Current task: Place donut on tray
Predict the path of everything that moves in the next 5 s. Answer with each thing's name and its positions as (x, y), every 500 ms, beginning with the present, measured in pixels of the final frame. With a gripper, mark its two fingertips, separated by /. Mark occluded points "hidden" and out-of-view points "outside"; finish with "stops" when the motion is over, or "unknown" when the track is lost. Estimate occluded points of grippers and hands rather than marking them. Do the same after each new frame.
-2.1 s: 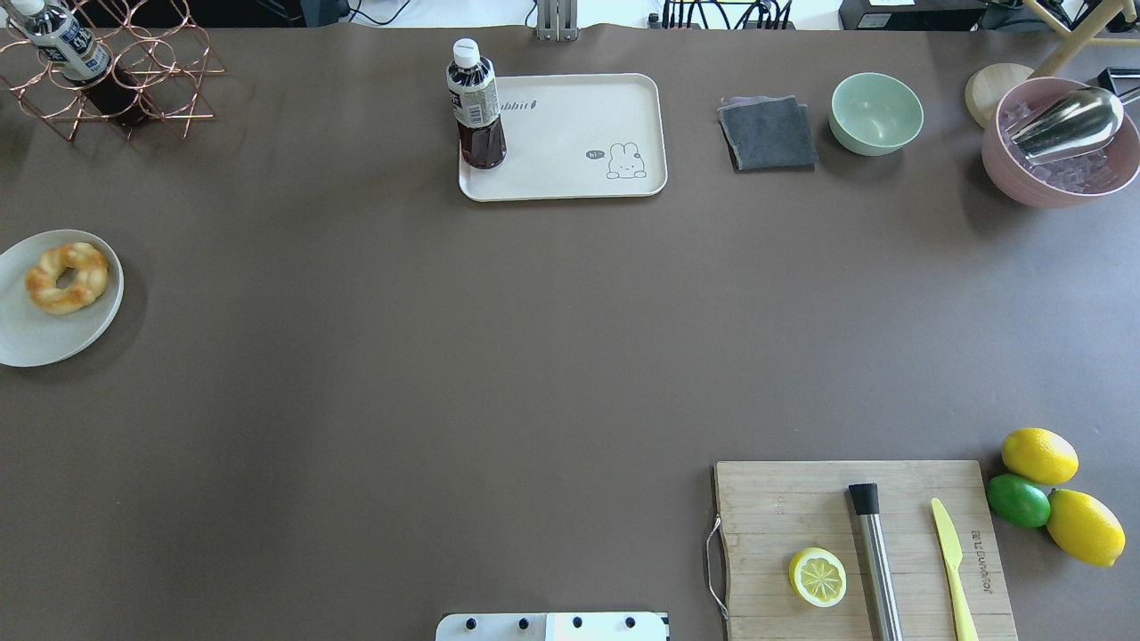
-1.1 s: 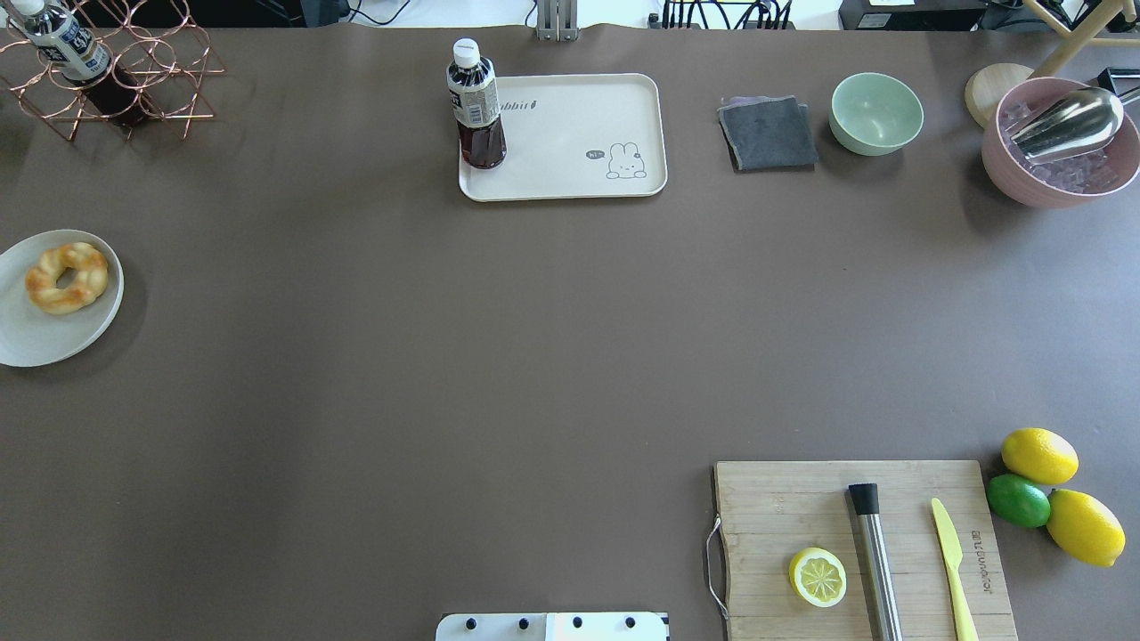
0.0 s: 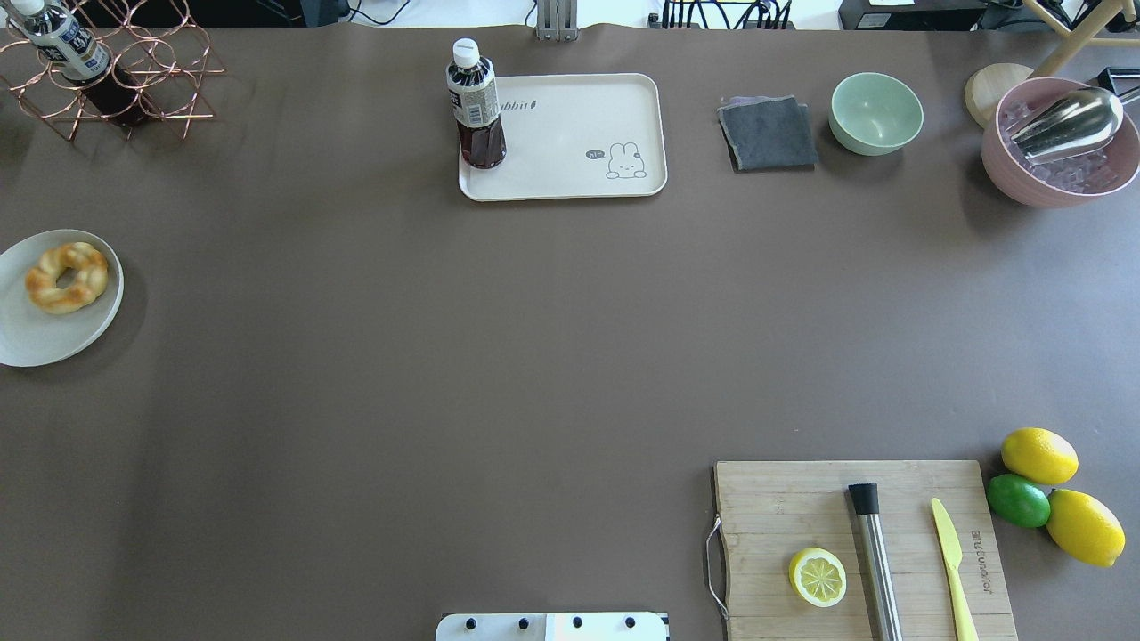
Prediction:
white round plate: (45, 297) (45, 297) (45, 297) (45, 297) (45, 297) (47, 299) (78, 294) (167, 276) (313, 256) (444, 247) (510, 272)
golden twisted donut: (66, 278) (66, 278) (66, 278) (66, 278) (66, 278) (69, 279) (101, 276) (188, 257) (328, 237) (455, 227) (518, 250)
robot's left gripper: outside outside outside/(12, 281) outside/(21, 292) outside/(13, 303) outside/(4, 311) (27, 294)/(33, 293) (112, 252)/(115, 251) (249, 257)/(252, 256) (375, 277)/(378, 275) (441, 309)/(444, 307)
robot's right gripper: outside outside outside outside outside outside outside (1094, 207)/outside (916, 225)/(984, 243) (736, 268)/(802, 297) (634, 320)/(703, 344)

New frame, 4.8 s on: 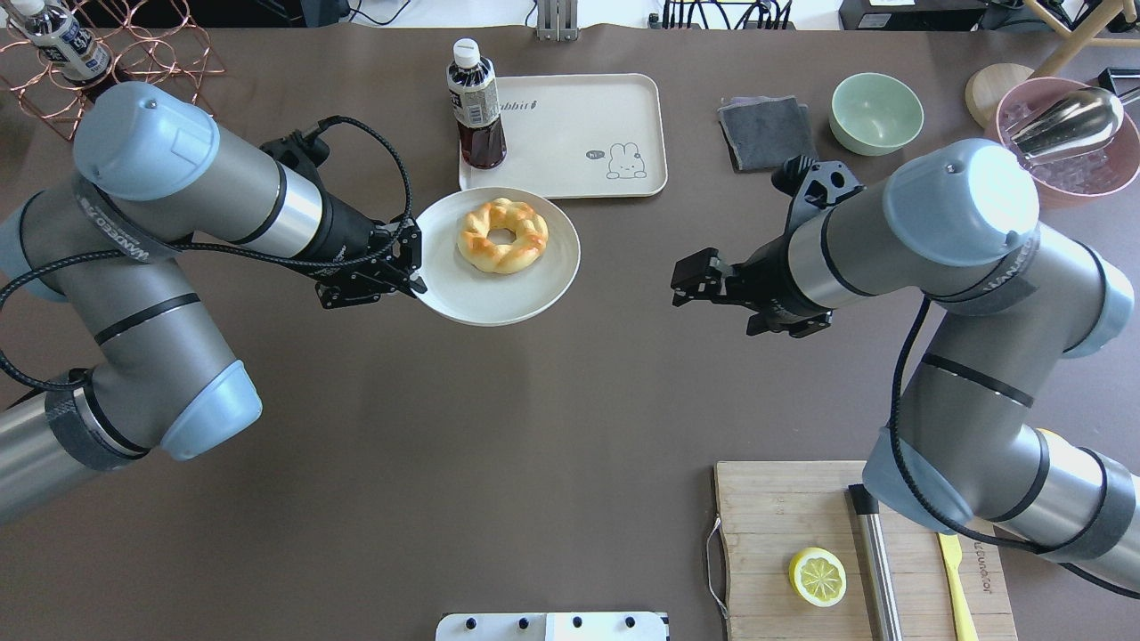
white round plate: (493, 256) (529, 288) (537, 297) (533, 303) (534, 307) (527, 322) (539, 304) (561, 274) (582, 215) (591, 127) (585, 114)
golden twisted donut: (502, 235) (534, 267) (543, 275) (542, 280) (543, 284) (535, 295) (551, 279) (576, 252) (599, 198) (609, 118) (604, 108)
robot's left gripper: (418, 289)/(421, 287) (453, 324)/(456, 322) (460, 334)/(463, 331) (453, 343)/(456, 341) (457, 342)/(460, 339) (446, 351)/(479, 326) (408, 351)/(467, 304) (349, 341)/(406, 292) (232, 337)/(293, 293) (59, 323)/(130, 302) outside/(36, 306)
robot's right gripper: (679, 298)/(746, 324) (593, 334)/(664, 360) (577, 342)/(640, 369) (583, 330)/(640, 355) (606, 341)/(611, 344) (606, 340)/(610, 341) (614, 333)/(617, 335) (639, 293)/(641, 295) (631, 217)/(633, 219) (627, 159)/(628, 162) (613, 154)/(614, 156)

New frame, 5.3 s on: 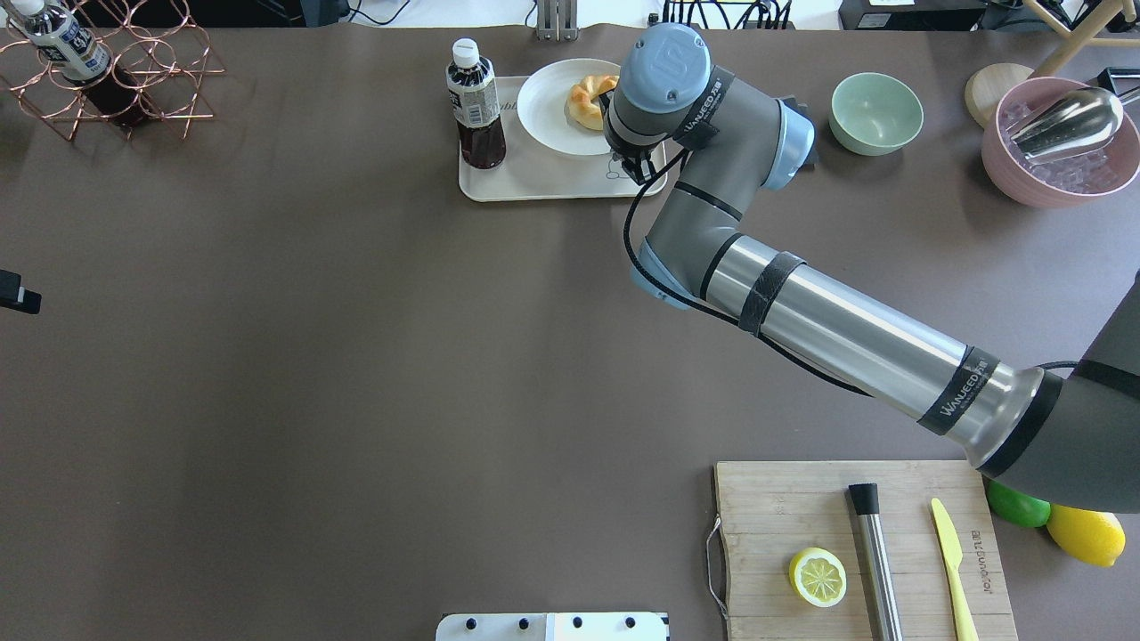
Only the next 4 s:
robot's left gripper: outside/(24, 305) outside/(10, 307) outside outside outside outside outside outside outside
robot's right gripper: (610, 159)/(612, 163) (613, 109)/(632, 151) (703, 114)/(747, 166) (889, 156)/(951, 193) (1071, 208)/(1138, 219) outside outside stops

